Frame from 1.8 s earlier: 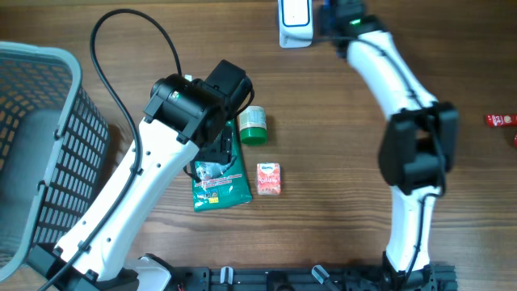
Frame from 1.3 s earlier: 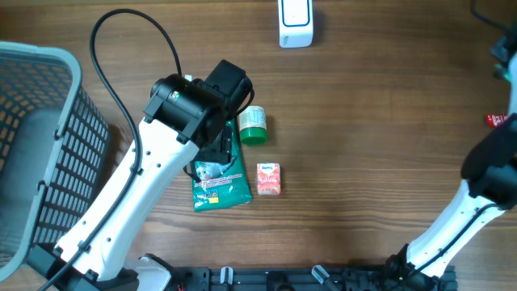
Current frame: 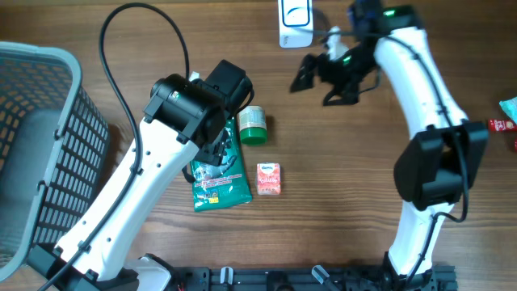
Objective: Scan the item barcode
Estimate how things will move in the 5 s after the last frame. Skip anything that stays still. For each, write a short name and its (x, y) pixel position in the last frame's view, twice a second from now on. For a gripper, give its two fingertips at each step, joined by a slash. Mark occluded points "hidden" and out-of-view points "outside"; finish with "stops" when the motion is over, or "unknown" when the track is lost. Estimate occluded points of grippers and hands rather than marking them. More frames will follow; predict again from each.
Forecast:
pink tissue pack: (268, 179) (268, 179) (262, 180) (313, 151) (338, 146) (341, 146) (341, 146) (329, 140) (310, 124) (304, 108) (299, 91)
robot's left gripper: (154, 134)/(201, 149) (129, 126)/(177, 124) (122, 134)/(165, 119) stops
robot's right gripper: (292, 90)/(323, 102) (277, 137)/(302, 145) (268, 182)/(270, 182) (317, 161)/(318, 162) (323, 121)/(347, 142) (329, 130)/(356, 120) (341, 136)/(358, 133) (343, 141)/(344, 141) (307, 134)/(308, 135) (309, 153)/(309, 154) (305, 131)/(306, 132)

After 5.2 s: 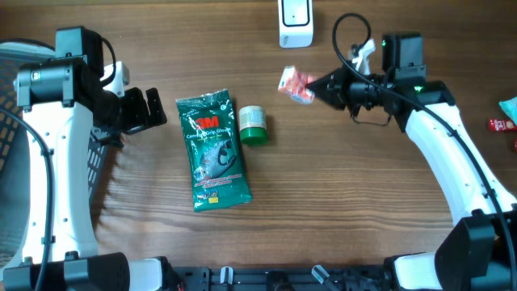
pink tissue pack: (296, 85) (302, 22) (297, 2) (295, 0) hidden (500, 135) (497, 140) stops
robot's right gripper: (309, 81)/(309, 82) (319, 11)/(320, 11) (308, 8)/(309, 7) outside outside (515, 128)/outside (471, 56)/(502, 85) (271, 91)/(304, 95) (242, 117)/(272, 114) (254, 107)/(291, 105) (245, 115)/(281, 107)

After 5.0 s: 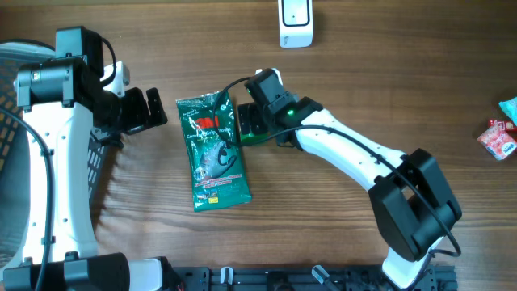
white jar with green lid: (253, 125) hidden (269, 136) (274, 93) (289, 66) (303, 39) (315, 18) hidden hidden hidden (494, 113)
robot's right gripper: (245, 115)/(281, 107) (242, 130)/(267, 121) (256, 139)/(277, 138) (269, 88)/(270, 105) (268, 82)/(267, 92) (275, 96)/(287, 95) (303, 30)/(328, 21) (294, 13)/(317, 3) (313, 11)/(337, 2) (450, 70)/(477, 74) (459, 103)/(491, 125)

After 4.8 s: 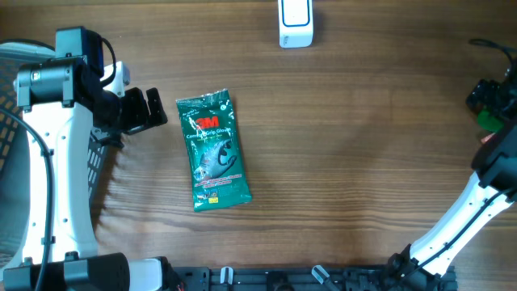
white jar with green lid: (494, 113) hidden (482, 112) (487, 116) (486, 112) stops
green 3M gloves package: (213, 151) (213, 151) (213, 151) (213, 151) (213, 151) (225, 151) (251, 143) (271, 128) (267, 116) (246, 108) (239, 103)
robot's left gripper: (123, 134)/(166, 119) (123, 134)/(166, 119) (123, 134)/(166, 119) (123, 134)/(166, 119) (121, 135)/(164, 120) (120, 135)/(164, 120) (120, 135)/(164, 120) (120, 135)/(163, 120) (120, 135)/(163, 120) (118, 115)/(161, 101) (154, 98)/(189, 84)
robot's right gripper: (473, 107)/(508, 125) (433, 55)/(463, 83) (305, 52)/(339, 77) (271, 78)/(308, 94) (220, 123)/(255, 119) (223, 151)/(231, 150) (309, 138)/(310, 138) (305, 126)/(305, 126) (290, 104)/(290, 104) (264, 99)/(264, 99) (264, 105)/(264, 105)

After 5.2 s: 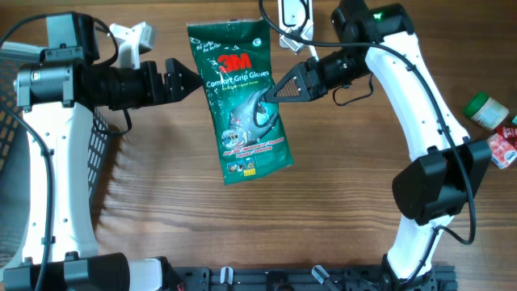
green 3M gloves package: (241, 102) (234, 99) (221, 102) (189, 102) (183, 102) (190, 99) (192, 99) (199, 98) (215, 95) (227, 103) (230, 112)
robot's left gripper: (171, 86)/(201, 81) (186, 62)/(208, 67) (197, 62)/(197, 62) (163, 61)/(163, 61) (151, 53)/(151, 53) (145, 57)/(145, 57) (143, 60)/(143, 60) (144, 63)/(143, 63) (147, 116)/(149, 68) (125, 167)/(159, 132) (133, 159)/(175, 132)
robot's right gripper: (267, 98)/(267, 98) (258, 97)/(258, 97) (251, 111)/(251, 111) (264, 98)/(280, 94) (259, 71)/(282, 59) (218, 105)/(243, 76) (196, 119)/(223, 78) (198, 96)/(200, 95) (239, 97)/(239, 96) (233, 112)/(233, 112) (250, 129)/(250, 129)

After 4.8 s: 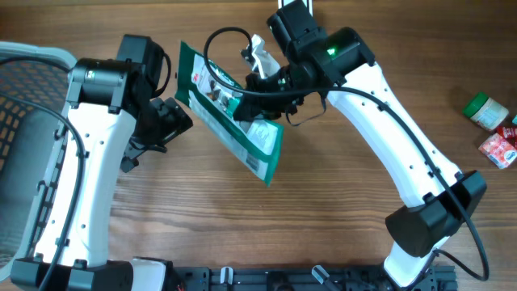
green 3M gloves package: (230, 112) hidden hidden hidden (393, 44) (422, 85) (432, 90) (439, 93) stops
robot's right gripper: (236, 118)/(237, 118) (272, 110)/(272, 110) (267, 34)/(267, 33) outside (315, 15)/(316, 15) (432, 77)/(433, 77) (418, 51)/(460, 66) (391, 58)/(425, 84) (365, 38)/(409, 45) (415, 100)/(486, 83) (384, 148)/(435, 136)

